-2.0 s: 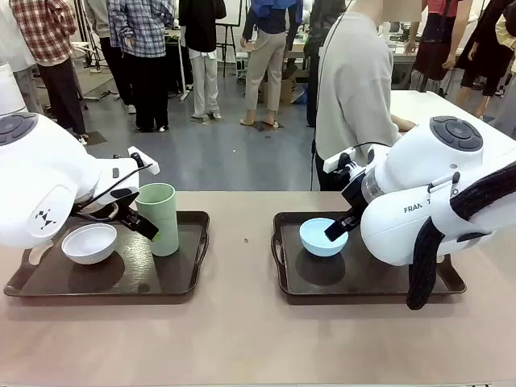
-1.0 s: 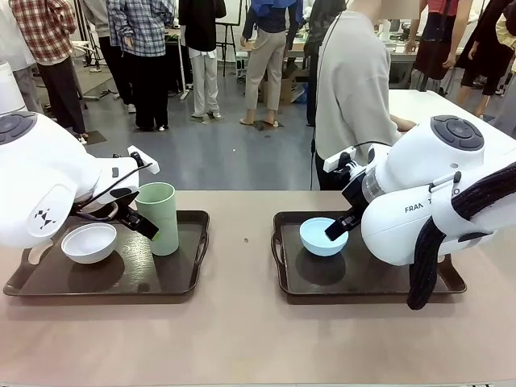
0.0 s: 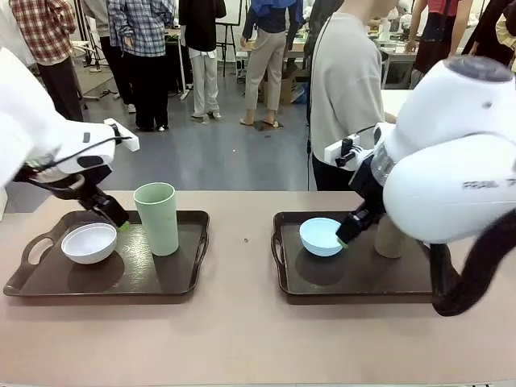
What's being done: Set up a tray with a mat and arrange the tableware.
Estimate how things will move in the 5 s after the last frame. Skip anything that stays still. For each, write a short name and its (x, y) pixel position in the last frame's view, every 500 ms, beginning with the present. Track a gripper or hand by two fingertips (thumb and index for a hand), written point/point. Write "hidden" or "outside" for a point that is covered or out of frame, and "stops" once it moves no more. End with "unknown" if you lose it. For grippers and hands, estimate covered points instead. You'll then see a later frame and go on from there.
beige cloth mat: hidden (415, 108) (409, 116) (398, 129) (393, 125) (374, 130) (360, 142) (347, 156) (350, 169) (351, 173) (352, 175)
hand on the left: outside (431, 112)/(439, 116) (422, 118)/(428, 124) (406, 128)/(411, 136) (390, 119)/(399, 131) (361, 123)/(367, 133) (340, 134)/(344, 145) (323, 148)/(322, 158) (326, 155)/(320, 165) (327, 158)/(320, 169) (328, 160)/(321, 171)
hand on the right: outside (404, 103)/(417, 100) (399, 108)/(413, 107) (392, 116)/(406, 119) (389, 114)/(402, 119) (380, 121)/(389, 123) (370, 134)/(380, 134) (363, 145)/(372, 146) (373, 159)/(382, 157) (377, 163)/(386, 163) (379, 166)/(389, 167)
robot's left gripper: (122, 228)/(93, 207) (102, 237)/(67, 223) (103, 239)/(69, 224) (50, 191)/(24, 200) outside outside outside stops
robot's right gripper: (373, 221)/(343, 243) (436, 254)/(395, 276) (431, 250)/(392, 272) (509, 231)/(484, 224) outside outside outside stops

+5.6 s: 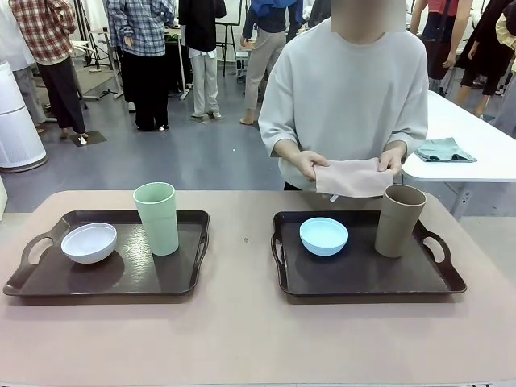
beige cloth mat: (353, 177) (350, 175) (339, 172) (327, 169) (323, 166) (326, 163) (329, 166) (331, 171) (330, 172) (331, 172) (335, 173)
hand on the left: (329, 163)/(321, 173) (325, 159)/(317, 169) (324, 148)/(319, 159) (324, 134)/(323, 147) (333, 130)/(332, 141) (347, 131)/(344, 139) (349, 131)/(345, 141) (344, 132)/(340, 144) (340, 135)/(337, 145) (318, 140)/(315, 149) (276, 146)/(275, 154)
hand on the right: (381, 169)/(392, 172) (378, 166)/(388, 168) (361, 154)/(368, 160) (341, 139)/(343, 151) (337, 132)/(336, 145) (345, 130)/(341, 142) (347, 128)/(343, 139) (345, 130)/(345, 139) (343, 134)/(346, 141) (353, 141)/(358, 147) (380, 154)/(388, 158)
robot's left gripper: outside outside outside (7, 117)/outside (100, 137)/(53, 144) (110, 138)/(63, 143) (166, 147)/(123, 150) (239, 154)/(198, 154) (276, 185)/(237, 181) (303, 195)/(265, 191) (304, 197)/(266, 193)
robot's right gripper: outside outside outside outside outside outside outside (483, 170)/(506, 199) (477, 182)/(498, 209) (462, 190)/(482, 215) (460, 190)/(479, 215)

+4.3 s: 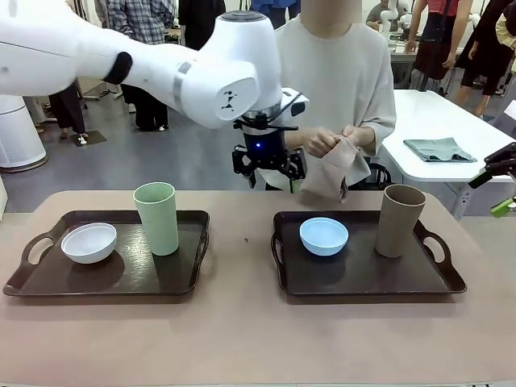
beige cloth mat: (329, 171) (333, 174) (340, 167) (341, 171) (334, 158) (326, 140) (326, 143) (328, 150) (328, 158) (329, 165) (330, 171)
hand on the left: (338, 136)/(334, 146) (289, 145)/(287, 154) (266, 142)/(265, 151) (275, 151)/(273, 160) (302, 122)/(299, 131) (332, 84)/(327, 91) (334, 87)/(327, 94) (330, 99)/(321, 106) (329, 111)/(321, 118) (331, 119)/(325, 129) (333, 128)/(329, 139)
hand on the right: (343, 134)/(346, 141) (368, 151)/(375, 156) (399, 152)/(408, 156) (391, 163)/(400, 165) (365, 149)/(375, 152) (337, 127)/(347, 132) (338, 110)/(337, 128) (346, 109)/(339, 121) (347, 114)/(341, 122) (344, 122)/(340, 129) (340, 129)/(339, 136)
robot's left gripper: (294, 190)/(256, 186) (305, 199)/(267, 194) (304, 196)/(267, 192) (324, 213)/(286, 210) (325, 226)/(288, 225) (324, 223)/(288, 223) (324, 224)/(288, 224) (323, 224)/(288, 225) (318, 229)/(284, 229) (319, 233)/(284, 233) (313, 238)/(292, 238)
robot's right gripper: (470, 188)/(491, 214) (461, 190)/(480, 215) (459, 191)/(478, 216) (449, 196)/(464, 218) (429, 206)/(446, 227) (424, 213)/(442, 233) (412, 213)/(427, 232) (404, 216)/(418, 235) (396, 219)/(409, 238) (389, 223)/(402, 242) (382, 234)/(390, 245)

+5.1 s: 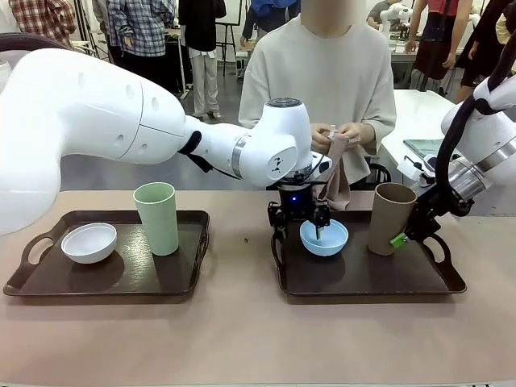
light blue bowl: (324, 236) (323, 236) (326, 232) (322, 234) (325, 208) (328, 190) stops
tall brown cup: (390, 219) (389, 217) (389, 217) (397, 209) (427, 173) (440, 149) stops
beige cloth mat: (330, 173) (331, 172) (341, 154) (334, 128) (328, 137) (327, 158) (344, 191) (369, 226) (377, 255) (373, 272) (373, 272)
hand on the left: (333, 130)/(330, 141) (328, 135)/(322, 142) (314, 129)/(310, 137) (271, 77)/(279, 89) (256, 99)/(262, 109) (265, 124)/(270, 135) (277, 175)/(271, 186) (289, 224)/(282, 235) (289, 244)/(280, 259) (277, 231)/(266, 248) (275, 206)/(270, 216)
hand on the right: (339, 131)/(339, 137) (343, 133)/(345, 140) (397, 111)/(404, 118) (416, 72)/(406, 82) (414, 80)/(402, 89) (412, 113)/(407, 121) (428, 160)/(434, 166) (461, 215)/(475, 217) (467, 242)/(482, 249) (433, 235)/(449, 247) (404, 208)/(417, 212)
robot's left gripper: (308, 239)/(297, 239) (302, 240)/(302, 240) (307, 235)/(304, 235) (302, 237)/(301, 237) (302, 212)/(300, 212) (304, 189)/(301, 189) stops
robot's right gripper: (383, 236)/(386, 242) (382, 232)/(387, 240) (382, 228)/(392, 243) (386, 224)/(396, 239) (413, 185)/(427, 203) (424, 164)/(438, 185) stops

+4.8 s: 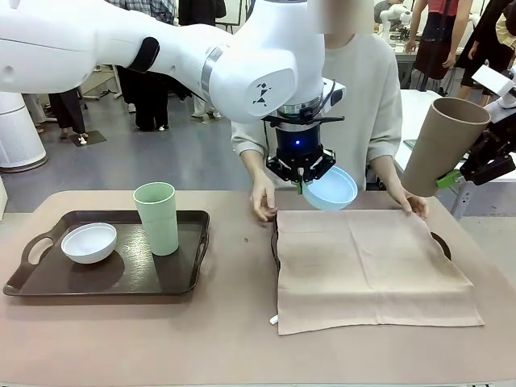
light blue bowl: (329, 189) (329, 189) (329, 189) (329, 196) (330, 211) (330, 220) (330, 228) (330, 235) (327, 235) stops
tall brown cup: (442, 146) (442, 146) (442, 146) (437, 162) (426, 196) (423, 204) (419, 212) (416, 219) (411, 222) (409, 226) (408, 229)
hand on the left: (272, 209)/(267, 220) (279, 201)/(275, 210) (271, 196)/(266, 203) (267, 192)/(262, 199) (269, 191)/(264, 198) (275, 185)/(271, 193) (281, 179)/(278, 188) (304, 173)/(301, 183) (383, 162)/(381, 173) (424, 142)/(423, 152) (448, 148)/(451, 158)
hand on the right: (408, 210)/(422, 215) (399, 204)/(411, 207) (380, 195)/(387, 201) (371, 191)/(375, 197) (374, 189)/(378, 196) (368, 181)/(372, 186) (362, 172)/(367, 177) (361, 161)/(367, 164) (380, 139)/(386, 139) (400, 128)/(406, 127) (417, 132)/(422, 134)
robot's left gripper: (304, 190)/(302, 191) (304, 191)/(302, 191) (304, 191)/(302, 191) (305, 194)/(302, 194) (307, 225)/(305, 225) (306, 242)/(304, 242) (308, 245)/(306, 246) (308, 240)/(306, 241) (307, 240)/(305, 240) (309, 243)/(307, 243) (313, 245)/(301, 246)
robot's right gripper: (424, 163)/(438, 184) (424, 163)/(438, 184) (424, 163)/(438, 184) (423, 171)/(437, 191) (410, 216)/(426, 234) (409, 224)/(423, 242) (409, 226)/(422, 244) (405, 230)/(418, 250) (401, 233)/(413, 252) stops

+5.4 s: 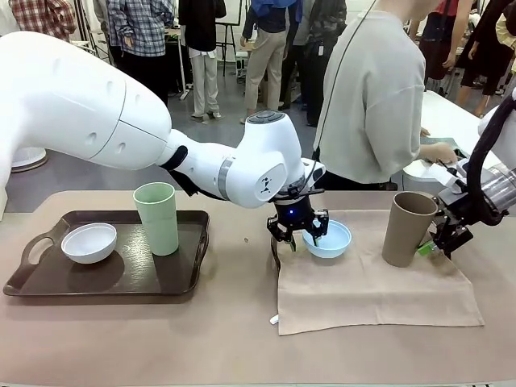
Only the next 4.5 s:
teal cloth mat: (437, 150) (426, 148) (412, 143) (394, 139) (372, 138) (322, 134) (271, 132) (220, 131) (181, 137) (156, 149)
hand on the left: (452, 150)/(456, 160) (450, 149)/(449, 160) (422, 143)/(426, 154) (392, 134)/(395, 145) (355, 126)/(354, 135) (300, 119)/(299, 129) (261, 119)/(261, 129) (227, 120)/(226, 130) (201, 129)/(200, 139) (183, 143)/(184, 152)
hand on the right: (424, 133)/(430, 135) (422, 134)/(429, 137) (405, 127)/(416, 129) (390, 123)/(403, 125) (379, 123)/(388, 125) (342, 120)/(349, 123) (282, 117)/(283, 121) (218, 113)/(213, 119) (174, 118)/(166, 120) (147, 130)/(137, 129)
robot's left gripper: (318, 245)/(293, 248) (323, 235)/(286, 238) (283, 208)/(242, 202) (243, 169)/(195, 160) (227, 159)/(178, 152) (231, 162)/(181, 154) (231, 161)/(181, 153) (231, 161)/(181, 153) (165, 168)/(117, 160) (51, 174)/outside
robot's right gripper: (406, 230)/(420, 252) (440, 219)/(447, 236) (452, 183)/(441, 194) (437, 163)/(412, 175) (421, 151)/(394, 160) (424, 151)/(396, 161) (423, 151)/(396, 161) (423, 151)/(396, 161) (465, 167)/(435, 172) outside/(487, 176)

